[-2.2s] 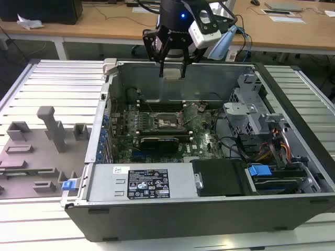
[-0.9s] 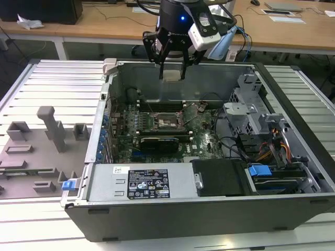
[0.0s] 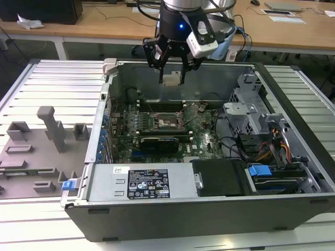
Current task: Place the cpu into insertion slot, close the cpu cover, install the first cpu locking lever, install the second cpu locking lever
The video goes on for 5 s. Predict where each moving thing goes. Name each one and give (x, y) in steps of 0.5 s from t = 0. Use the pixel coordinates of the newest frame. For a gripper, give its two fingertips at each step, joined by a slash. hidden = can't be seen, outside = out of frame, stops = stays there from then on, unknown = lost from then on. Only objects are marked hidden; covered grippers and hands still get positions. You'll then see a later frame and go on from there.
silver square CPU: (171, 80) (171, 83) (171, 85) (171, 86) (172, 87) (172, 88) (172, 88) (173, 89) stops
gripper: (180, 84)/(163, 82) (181, 86)/(163, 84) (181, 89)/(164, 86) (182, 91)/(165, 86) (182, 92)/(166, 86) (182, 93)/(167, 86) (182, 94)/(168, 86) (182, 95)/(169, 86) (182, 96)/(171, 87) stops

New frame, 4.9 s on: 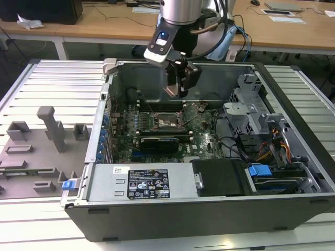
silver square CPU: (174, 90) (174, 91) (175, 92) (175, 94) (175, 97) (173, 102) (172, 106) (170, 110) (170, 113) stops
gripper: (182, 97)/(173, 87) (181, 98)/(174, 87) (181, 99)/(175, 88) (180, 102)/(176, 91) (179, 105)/(176, 93) (176, 111)/(175, 99) (174, 114)/(173, 103) (172, 118)/(172, 107) (172, 121)/(171, 110) (172, 124)/(171, 113) (171, 125)/(170, 114)

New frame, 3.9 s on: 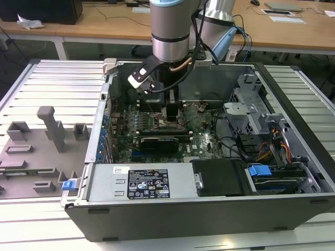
silver square CPU: (170, 112) (169, 114) (169, 115) (169, 116) (169, 118) (168, 118) stops
gripper: (172, 121)/(171, 109) (172, 124)/(171, 112) (171, 125)/(170, 113) (171, 126)/(170, 114) (170, 125)/(169, 114) (170, 124)/(169, 114) (169, 125)/(168, 114) stops

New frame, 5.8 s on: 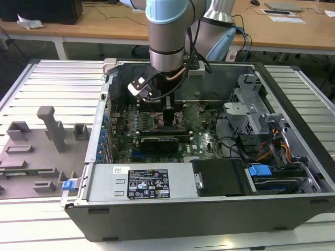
gripper: (169, 125)/(168, 112) (169, 125)/(168, 112) (169, 123)/(168, 115) (168, 119)/(168, 119) (168, 119)/(168, 119) (168, 119)/(168, 119) (169, 120)/(169, 120) (169, 121)/(168, 121) (168, 121)/(168, 121) (169, 120)/(169, 120) (169, 117)/(169, 117)

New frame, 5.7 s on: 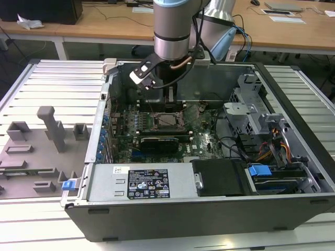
gripper: (169, 111)/(169, 111) (170, 111)/(170, 110) (170, 111)/(170, 110) (170, 110)/(170, 110) (170, 110)/(170, 110) (170, 110)/(170, 110) (170, 107)/(170, 106) (170, 106)/(170, 106) (172, 106)/(172, 106) (175, 106)/(175, 106) (179, 106)/(179, 106)

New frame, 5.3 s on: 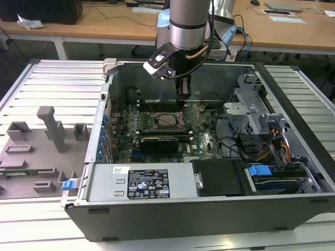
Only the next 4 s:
gripper: (181, 106)/(181, 106) (186, 106)/(186, 106) (190, 106)/(190, 105) (195, 106)/(194, 105) (201, 106)/(201, 105) (205, 106)/(205, 106) (205, 108)/(205, 108) (205, 110)/(205, 110) (205, 112)/(205, 112)

